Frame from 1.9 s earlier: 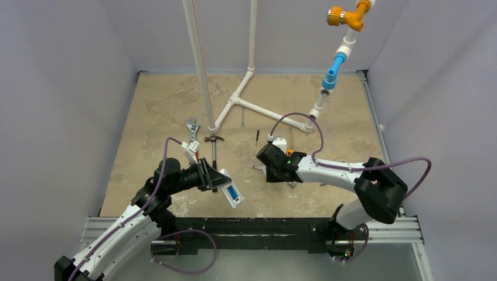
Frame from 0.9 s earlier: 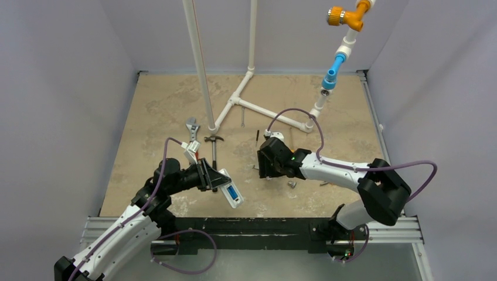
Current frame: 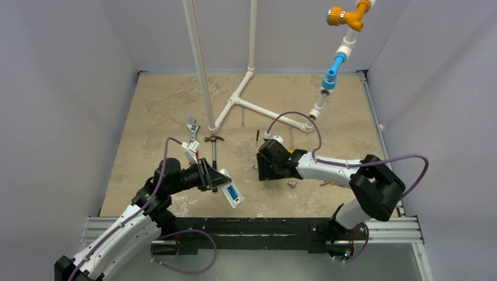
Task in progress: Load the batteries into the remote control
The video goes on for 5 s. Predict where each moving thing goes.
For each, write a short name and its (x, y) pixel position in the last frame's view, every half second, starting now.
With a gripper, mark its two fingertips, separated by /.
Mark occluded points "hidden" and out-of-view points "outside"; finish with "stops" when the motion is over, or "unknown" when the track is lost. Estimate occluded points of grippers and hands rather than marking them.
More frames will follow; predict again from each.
robot's right gripper: (260, 176)/(273, 175) (262, 173)/(272, 172) (264, 172)/(269, 172) (261, 170)/(266, 170) (265, 172)/(269, 172) (280, 168)/(285, 168) (288, 167)/(293, 167) (285, 164)/(291, 164) stops

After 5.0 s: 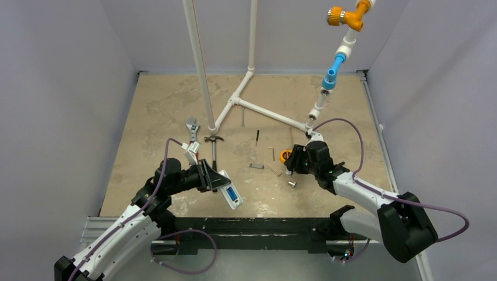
white battery cover: (289, 171) (289, 171) (288, 171) (287, 170) (285, 168) (280, 174) hidden hidden (272, 195) stops
robot's right gripper: (285, 162)/(294, 163) (286, 165)/(292, 166) (285, 165)/(291, 166) (286, 165)/(289, 166) (286, 163)/(287, 163) (277, 166)/(278, 166) (273, 182)/(274, 182) (271, 186)/(271, 186) (265, 191)/(270, 188) (265, 186)/(275, 182) (266, 189)/(281, 184)

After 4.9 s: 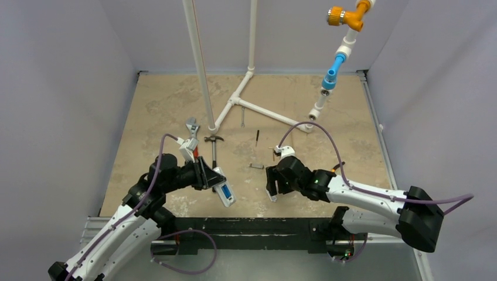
white remote control: (223, 187) (224, 187) (224, 187) (224, 186) (224, 186) (226, 185) (229, 184) stops
white battery cover: (272, 195) hidden hidden hidden hidden (259, 180) (246, 182) (238, 183) (235, 185) stops
robot's right gripper: (267, 188)/(282, 183) (267, 196)/(279, 191) (270, 198)/(279, 194) (269, 198)/(273, 196) (270, 197)/(275, 195) (263, 186)/(267, 184) (248, 186)/(252, 182) (239, 187)/(243, 183) stops

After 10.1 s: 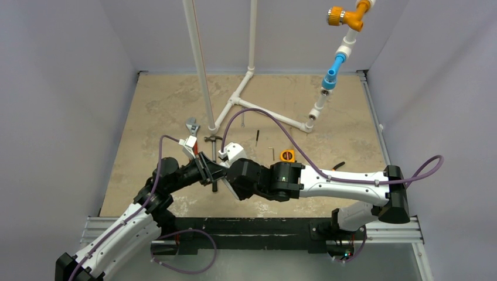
white remote control: (231, 181) (233, 180) (235, 179) (236, 178) (237, 175) (236, 175) (236, 174) (236, 173) (236, 173) stops
robot's right gripper: (234, 187)/(240, 182) (232, 185)/(240, 179) (225, 179)/(238, 169) (251, 171)/(263, 170) (247, 171)/(257, 171) (246, 174)/(254, 176) (242, 179)/(250, 181) (243, 181)/(248, 183) stops

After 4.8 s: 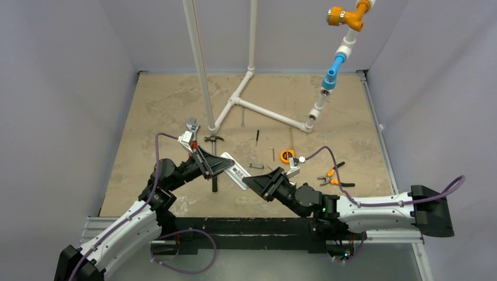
white remote control: (235, 171) (234, 167) (235, 168) (236, 171) (237, 173) (236, 173) (236, 173) (236, 173) (237, 174) (237, 177) (248, 167)
robot's right gripper: (244, 178)/(245, 180) (241, 174)/(243, 176) (239, 173)/(244, 176) (244, 175)/(253, 176) (249, 175)/(259, 172) (239, 182)/(247, 177) (240, 180)/(245, 177) (239, 177)/(243, 175) (235, 181)/(238, 179) (238, 179)/(240, 177) (247, 173)/(250, 172)

